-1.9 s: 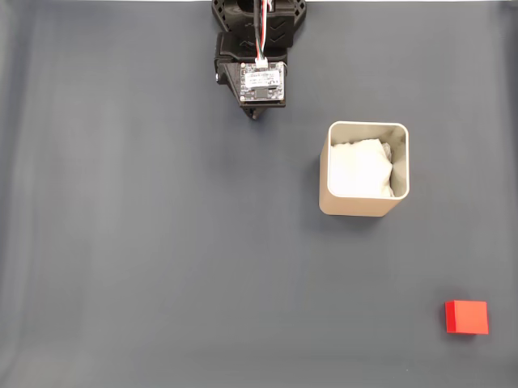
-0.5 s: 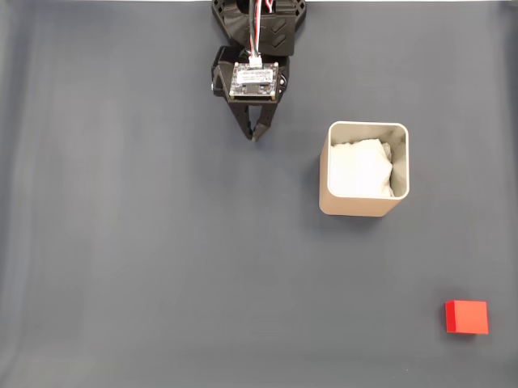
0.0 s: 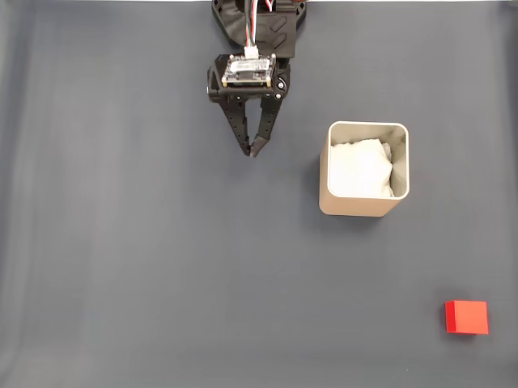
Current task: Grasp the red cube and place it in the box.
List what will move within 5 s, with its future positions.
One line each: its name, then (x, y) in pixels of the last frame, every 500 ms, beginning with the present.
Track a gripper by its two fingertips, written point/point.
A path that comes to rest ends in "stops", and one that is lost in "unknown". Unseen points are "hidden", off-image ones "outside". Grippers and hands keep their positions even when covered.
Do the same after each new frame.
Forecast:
black robot gripper: (248, 155)/(253, 156) (269, 169)/(275, 169) (337, 164)/(343, 162) (396, 175)/(403, 172) (411, 205)/(419, 202) (425, 236)/(443, 227) (440, 267)/(480, 242) (451, 290)/(501, 254) (450, 303)/(501, 268) (448, 316)/(498, 280) (447, 320)/(496, 285)

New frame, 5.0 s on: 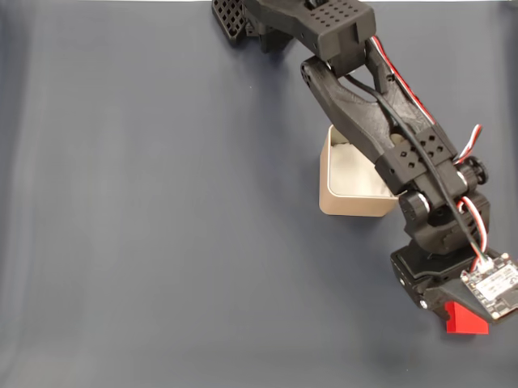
red cube: (467, 317) (467, 317) (467, 317) (467, 318) (468, 322) (469, 326) (468, 327) (465, 305) (475, 274) (456, 238) (429, 200)
black robot gripper: (447, 320)/(496, 285) (447, 326)/(495, 290) (448, 328)/(496, 293) (449, 329)/(493, 298) (450, 331)/(490, 306) (452, 333)/(487, 313) (451, 333)/(483, 316) (448, 312)/(479, 292) (456, 283)/(491, 259) (437, 247)/(474, 223) (411, 209)/(448, 187)

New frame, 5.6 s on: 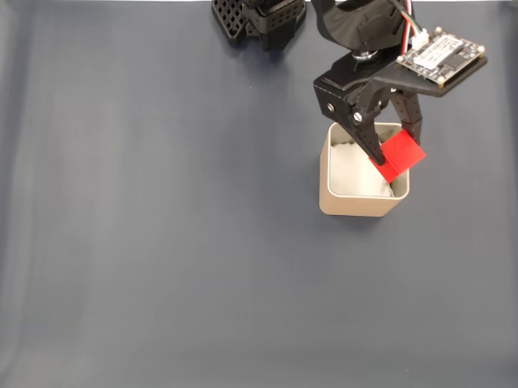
red cube: (397, 155) (376, 149) (366, 149) (358, 170) (353, 174) stops
black robot gripper: (380, 163)/(418, 143) (359, 157)/(395, 136) (349, 156)/(384, 137) (350, 160)/(396, 131) (341, 164)/(428, 99) (342, 164)/(433, 86) (342, 166)/(429, 97) (322, 170)/(349, 159) (288, 169)/(294, 167) (268, 156)/(274, 156) (248, 144)/(253, 144)

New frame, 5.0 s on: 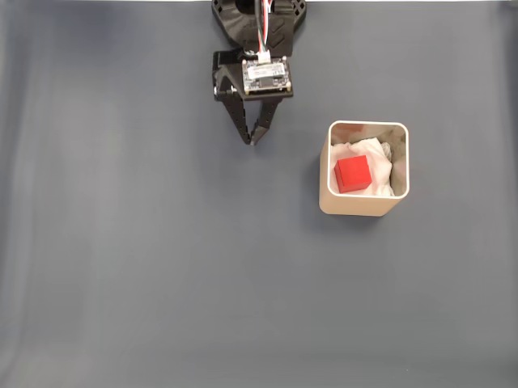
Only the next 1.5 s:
black robot gripper: (248, 144)/(253, 144) (253, 127)/(257, 128) (251, 120)/(255, 120) (249, 118)/(253, 118)

